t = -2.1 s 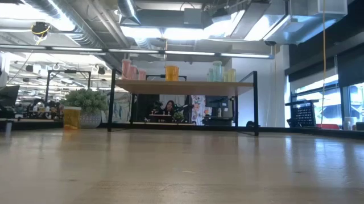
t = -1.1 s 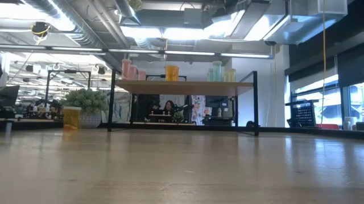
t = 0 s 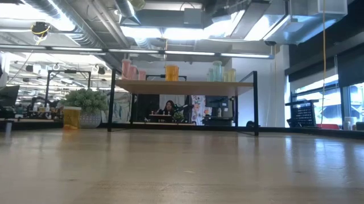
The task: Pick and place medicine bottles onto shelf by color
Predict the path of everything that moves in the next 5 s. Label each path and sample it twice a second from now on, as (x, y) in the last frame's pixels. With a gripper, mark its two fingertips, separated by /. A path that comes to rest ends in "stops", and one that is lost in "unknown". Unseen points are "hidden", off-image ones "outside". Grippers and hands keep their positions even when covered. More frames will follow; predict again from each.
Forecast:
pale yellow medicine bottle: (138, 2) (142, 1) (144, 1) (149, 0) hidden hidden hidden hidden hidden hidden hidden
robot's right gripper: outside outside outside/(153, 5) stops

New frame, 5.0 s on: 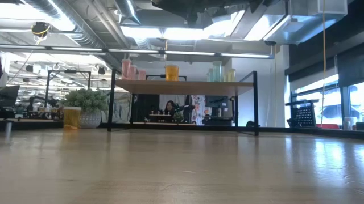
robot's right gripper: outside/(153, 4) outside outside outside outside stops

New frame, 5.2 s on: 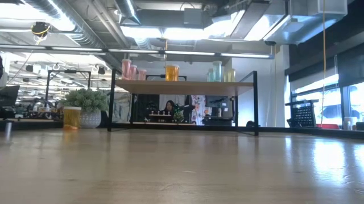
pale yellow medicine bottle: hidden hidden hidden (189, 11) (167, 28) (161, 26) (160, 21) stops
robot's left gripper: outside outside outside (188, 5)/outside (164, 28)/(162, 22) (160, 24)/(157, 18) (159, 18)/(155, 12) (159, 17)/(155, 11) stops
robot's right gripper: outside outside outside outside (247, 3)/(245, 17) (206, 16)/(206, 29) (172, 13)/(173, 26) (159, 14)/(160, 27) (159, 16)/(160, 25) stops

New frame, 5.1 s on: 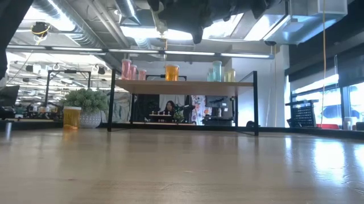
pale yellow medicine bottle: (160, 19) (164, 12) (167, 5) (205, 3) (243, 2) (254, 15) (246, 26) (254, 26) (261, 26) (255, 31) (245, 43)
robot's left gripper: (161, 20)/(156, 11) (165, 5)/outside outside outside outside outside outside outside outside outside outside
robot's right gripper: (158, 15)/(159, 23) (158, 12)/(159, 20) outside/(166, 8) outside/(199, 4) outside (253, 18)/(256, 20) (245, 29)/(249, 29) (255, 33)/(259, 33) (271, 31)/(276, 32) (249, 28)/(252, 31) (241, 39)/(244, 42)

